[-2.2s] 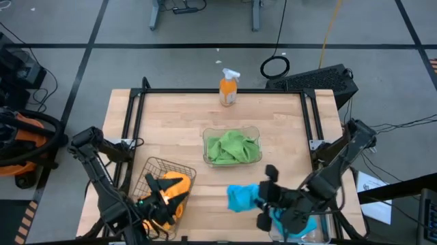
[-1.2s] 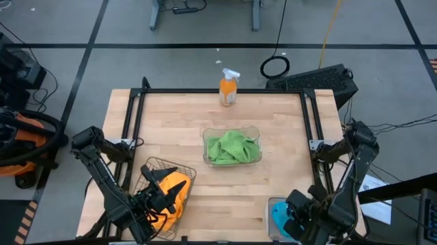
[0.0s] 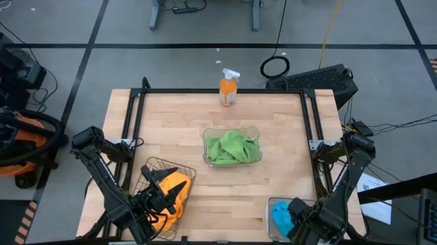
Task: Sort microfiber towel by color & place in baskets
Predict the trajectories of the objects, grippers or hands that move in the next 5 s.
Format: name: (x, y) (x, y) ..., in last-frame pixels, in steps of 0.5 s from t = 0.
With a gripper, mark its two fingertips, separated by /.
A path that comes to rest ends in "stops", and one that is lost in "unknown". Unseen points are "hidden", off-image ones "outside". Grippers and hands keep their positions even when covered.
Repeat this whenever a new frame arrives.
robot's right gripper: (305, 231)/(313, 221) (298, 229)/(308, 216) (302, 232)/(314, 220) (292, 227)/(301, 213) (298, 223)/(307, 209) (302, 236)/(313, 223) (287, 236)/(296, 222) (295, 232)/(303, 217) (301, 233)/(304, 214) (292, 232)/(296, 213) (276, 220)/(281, 200)

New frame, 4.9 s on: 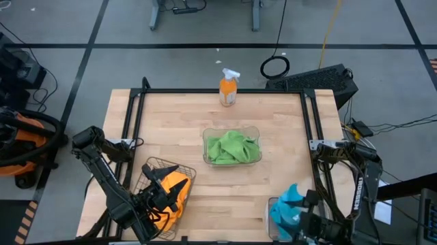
robot's left gripper: (179, 166)/(188, 178) (180, 165)/(188, 177) (180, 165)/(188, 177) (180, 165)/(189, 177) (180, 164)/(189, 176) (209, 182)/(210, 194) (257, 206)/(251, 217) (277, 206)/(269, 221) (284, 217)/(277, 228) (281, 227)/(281, 227) (281, 228)/(281, 228)
robot's right gripper: (277, 222)/(283, 202) (264, 207)/(272, 189) (309, 238)/(318, 223) outside outside/(317, 231) outside/(313, 229) outside/(313, 230) (291, 239)/(297, 222) (274, 238)/(279, 219) (284, 240)/(289, 223) outside/(302, 229)

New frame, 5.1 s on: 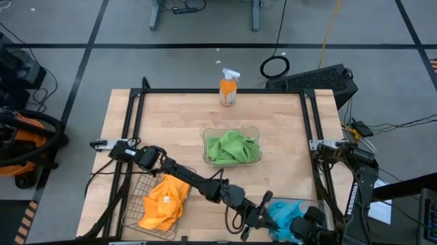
robot's left gripper: (279, 233)/(279, 233) (275, 242)/(275, 242) (275, 242)/(275, 242) outside outside outside (272, 240)/(272, 240) (282, 210)/(282, 210) (279, 216)/(279, 216) (281, 220)/(276, 227) (283, 227)/(276, 240)
robot's right gripper: (291, 243)/(298, 226) (288, 236)/(289, 218) (283, 234)/(285, 217) (280, 234)/(282, 216) (277, 226)/(281, 210) (278, 220)/(283, 205) (280, 235)/(282, 220) (282, 241)/(283, 225) (282, 240)/(284, 224) (283, 239)/(283, 223) (281, 235)/(283, 220)

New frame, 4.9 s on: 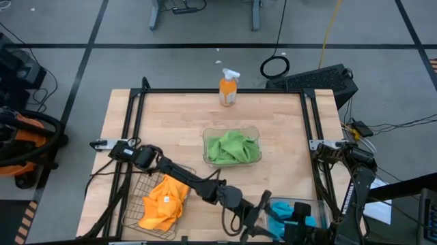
robot's left gripper: (283, 224)/(276, 237) (284, 224)/(279, 236) (284, 218)/(280, 229) (284, 218)/(279, 227) (278, 217)/(278, 218) (271, 221)/(271, 222) (269, 223)/(269, 223) (268, 225)/(268, 225) (269, 224)/(268, 225) (265, 226)/(264, 227) (262, 221)/(261, 221)
robot's right gripper: (281, 235)/(283, 220) (281, 234)/(282, 219) (273, 227)/(275, 212) (269, 219)/(270, 204) (268, 219)/(269, 204) (261, 226)/(263, 211) (261, 224)/(262, 209) (261, 221)/(262, 206) (261, 216)/(263, 201) stops

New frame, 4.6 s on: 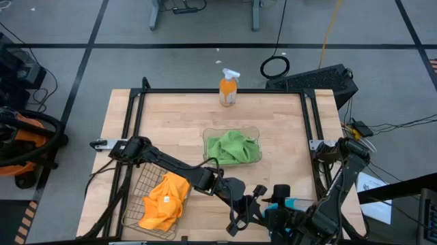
robot's left gripper: (265, 228)/(264, 229) (262, 219)/(262, 220) (263, 227)/(261, 230) (260, 207)/(258, 214) (269, 220)/(267, 228) (272, 230)/(269, 238) (274, 230)/(272, 237) (274, 232)/(271, 240) (272, 223)/(270, 230) (264, 217)/(262, 224) (254, 237)/(251, 244)
robot's right gripper: (262, 214)/(263, 199) (265, 215)/(264, 201) (262, 212)/(262, 199) (266, 221)/(265, 205) (263, 222)/(265, 205) (260, 228)/(262, 211) (260, 239)/(259, 223) (259, 233)/(259, 228) (266, 233)/(267, 223) (280, 221)/(281, 217) (304, 229)/(304, 229)

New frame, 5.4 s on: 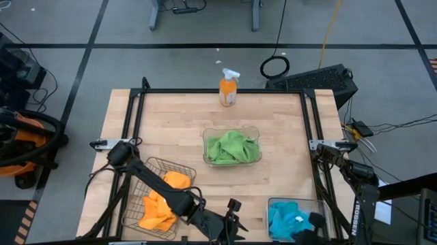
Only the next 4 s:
robot's left gripper: (248, 231)/(245, 238) (235, 227)/(232, 234) (224, 223)/(221, 230) (226, 191)/(224, 198) (221, 164)/(221, 171) (205, 155)/(205, 162) (191, 154)/(190, 161) (179, 151)/(179, 157) (176, 154)/(176, 154)
robot's right gripper: (293, 234)/(293, 234) (286, 210)/(286, 210) (293, 214)/(293, 214) (281, 193)/(281, 193) (267, 166)/(267, 166) (267, 165)/(267, 165) (269, 166)/(269, 166) (267, 156)/(267, 156) (267, 157)/(267, 157)

